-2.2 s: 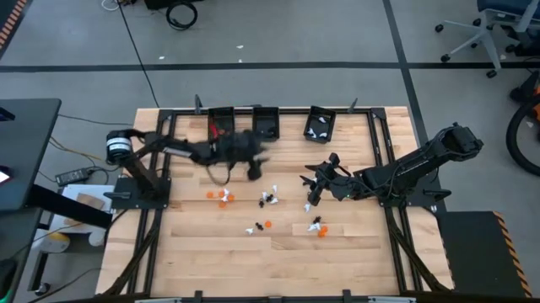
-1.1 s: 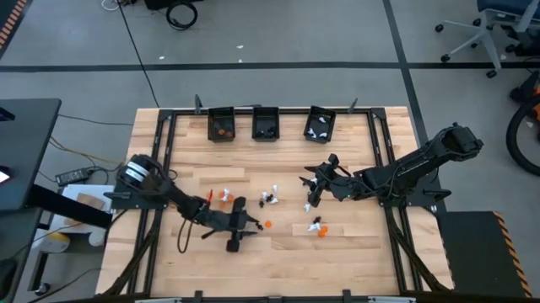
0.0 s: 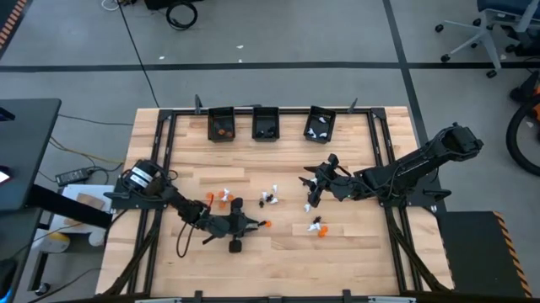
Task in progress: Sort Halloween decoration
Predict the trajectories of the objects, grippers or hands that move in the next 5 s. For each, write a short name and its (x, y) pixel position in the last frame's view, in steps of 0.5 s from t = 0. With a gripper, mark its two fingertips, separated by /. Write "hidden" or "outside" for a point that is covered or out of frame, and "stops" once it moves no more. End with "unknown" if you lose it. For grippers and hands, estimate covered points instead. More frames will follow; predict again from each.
white ghost figurine: (252, 227) (254, 214) (256, 196) (251, 206) stops
robot's left gripper: (256, 224)/(256, 228) (258, 211)/(258, 215) (262, 194)/(263, 197) (278, 176)/(278, 179) (300, 136)/(301, 139) (316, 124)/(318, 127) (325, 120)/(327, 122) (320, 125)/(322, 127) (322, 125)/(324, 128) (322, 123)/(327, 130) (324, 128)/(328, 136)
robot's right gripper: (299, 177)/(304, 168) (299, 177)/(304, 168) (299, 176)/(304, 167) (314, 166)/(320, 158) (326, 163)/(332, 155) (332, 163)/(339, 155) stops

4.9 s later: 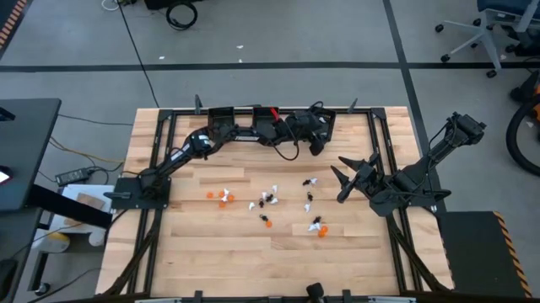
robot's left gripper: (323, 127)/(327, 135) (329, 127)/(331, 137) (328, 125)/(328, 134) (331, 124)/(335, 133) (319, 147)/(321, 153) (296, 189)/(296, 193) (270, 204)/(270, 211) (271, 220)/(267, 230) (273, 218)/(269, 228) (271, 219)/(269, 224) (276, 218)/(275, 223)
robot's right gripper: (331, 165)/(339, 157) (331, 166)/(338, 158) (331, 166)/(338, 158) (331, 167)/(338, 159) (339, 174)/(346, 165) (338, 175)/(345, 165) (337, 174)/(344, 165) (335, 173)/(342, 164) (335, 173)/(342, 164) (335, 173)/(342, 164) (320, 184)/(325, 174)

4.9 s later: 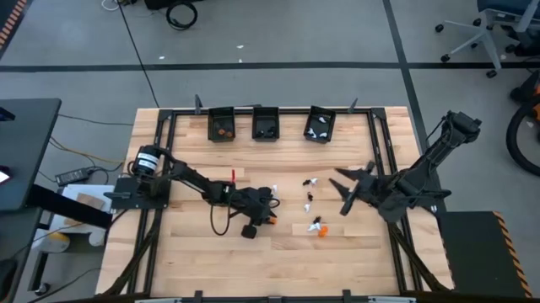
robot's left gripper: (276, 218)/(274, 223) (276, 222)/(273, 228) (277, 219)/(272, 229) (277, 223)/(273, 229) (277, 222)/(276, 225) (279, 215)/(278, 217) (287, 213)/(284, 220) (287, 211)/(284, 221) (285, 215)/(284, 216) (286, 213)/(286, 213) (288, 212)/(288, 212)
robot's right gripper: (328, 178)/(334, 169) (301, 199)/(305, 189) (298, 196)/(302, 186) (298, 197)/(301, 187) (298, 197)/(301, 187) (298, 197)/(302, 187) (298, 197)/(302, 187) (298, 197)/(301, 188) (298, 198)/(301, 188) (298, 200)/(301, 190) (295, 213)/(297, 203)

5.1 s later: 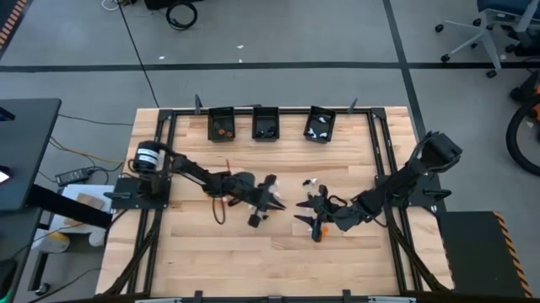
small orange pumpkin: hidden (272, 209) (272, 209) (273, 208) (272, 206) (262, 194) (243, 171) (222, 144) hidden hidden hidden
robot's left gripper: (285, 208)/(285, 208) (263, 190)/(263, 190) (251, 182)/(251, 182) (249, 185)/(249, 185) (245, 182)/(245, 182) (233, 176)/(233, 176) (222, 166)/(222, 166) (217, 164)/(217, 164) (213, 161)/(213, 161) stops
robot's right gripper: (294, 215)/(296, 205) (275, 217)/(277, 207) (266, 214)/(268, 204) (271, 212)/(271, 207) (271, 210)/(271, 205) (256, 196)/(257, 191) (238, 173)/(239, 168) (220, 145)/(221, 141) (211, 132)/(214, 128) (218, 130)/(222, 126) (216, 132)/(220, 126)

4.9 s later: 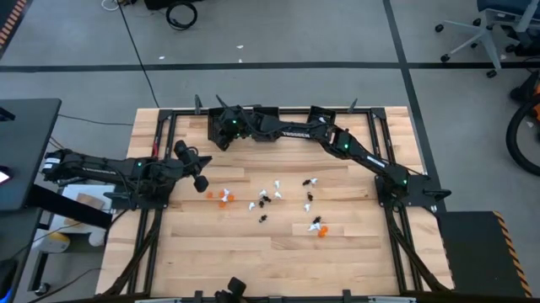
robot's left gripper: (211, 158)/(211, 158) (211, 159)/(211, 159) (211, 162)/(211, 162) (210, 164)/(210, 164) (212, 165)/(212, 165) (224, 174)/(224, 174) (228, 177)/(228, 177) stops
robot's right gripper: (216, 132)/(221, 126) (220, 138)/(223, 130) (234, 170)/(236, 162) (251, 180)/(252, 171) (268, 186)/(271, 177) (275, 197)/(278, 187) (274, 201)/(278, 188) (275, 200)/(276, 194) (279, 199)/(280, 195) (284, 194)/(285, 190) (284, 189)/(285, 185)

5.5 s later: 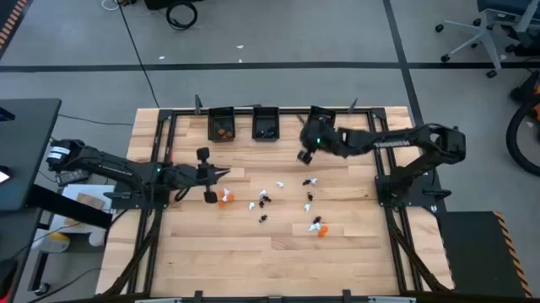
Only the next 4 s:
robot's left gripper: (230, 170)/(230, 170) (229, 144)/(229, 144) (230, 140)/(230, 140) stops
robot's right gripper: (300, 138)/(302, 135) (312, 127)/(315, 124) (298, 137)/(301, 131) (304, 170)/(305, 163) (310, 182)/(312, 172) (312, 184)/(314, 175) (314, 181)/(315, 176) (312, 179)/(314, 175) (309, 178)/(310, 174)

